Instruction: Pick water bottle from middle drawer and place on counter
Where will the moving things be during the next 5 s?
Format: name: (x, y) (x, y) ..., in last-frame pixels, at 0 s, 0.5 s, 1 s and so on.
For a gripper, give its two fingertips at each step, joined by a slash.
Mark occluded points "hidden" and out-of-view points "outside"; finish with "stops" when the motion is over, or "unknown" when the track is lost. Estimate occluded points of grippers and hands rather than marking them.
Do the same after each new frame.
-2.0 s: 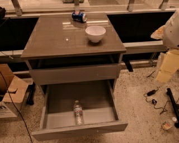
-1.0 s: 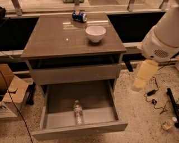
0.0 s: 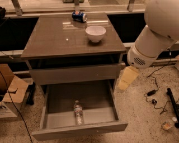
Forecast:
robot gripper with yellow fingers: (119, 91)/(129, 57) (106, 93)/(118, 67) (95, 96)/(110, 78) (86, 100)/(105, 85) (81, 100)/(103, 89) (79, 100)/(102, 92) (76, 99)/(102, 95) (72, 101)/(97, 100) (69, 104)/(95, 106) (68, 108)/(92, 112) (70, 112)/(90, 115)

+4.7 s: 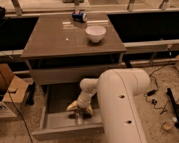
clear plastic water bottle: (79, 113) (79, 114) (80, 114) (85, 111) (90, 106) (95, 98) (105, 85) (113, 68) (115, 59) (114, 50) (105, 44)
robot gripper with yellow fingers: (67, 110)/(92, 115) (71, 113)/(89, 116) (75, 116)/(85, 117) (80, 111)/(90, 113) (84, 107)/(94, 108) (90, 99)/(98, 100) (98, 87)/(102, 85) (106, 72)/(110, 68) (109, 62)/(113, 58) (108, 55)/(112, 50) (100, 50)/(105, 44)

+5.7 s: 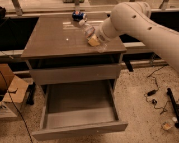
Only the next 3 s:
clear plastic water bottle: (93, 37) (86, 35) (79, 34) (73, 32) (69, 32) (67, 31) (68, 34)
robot gripper with yellow fingers: (90, 44)/(96, 37) (83, 42)/(89, 35) (77, 40)/(82, 33) (71, 39)/(76, 32) (67, 38)/(72, 31) (65, 37)/(70, 30) (64, 39)/(69, 32)

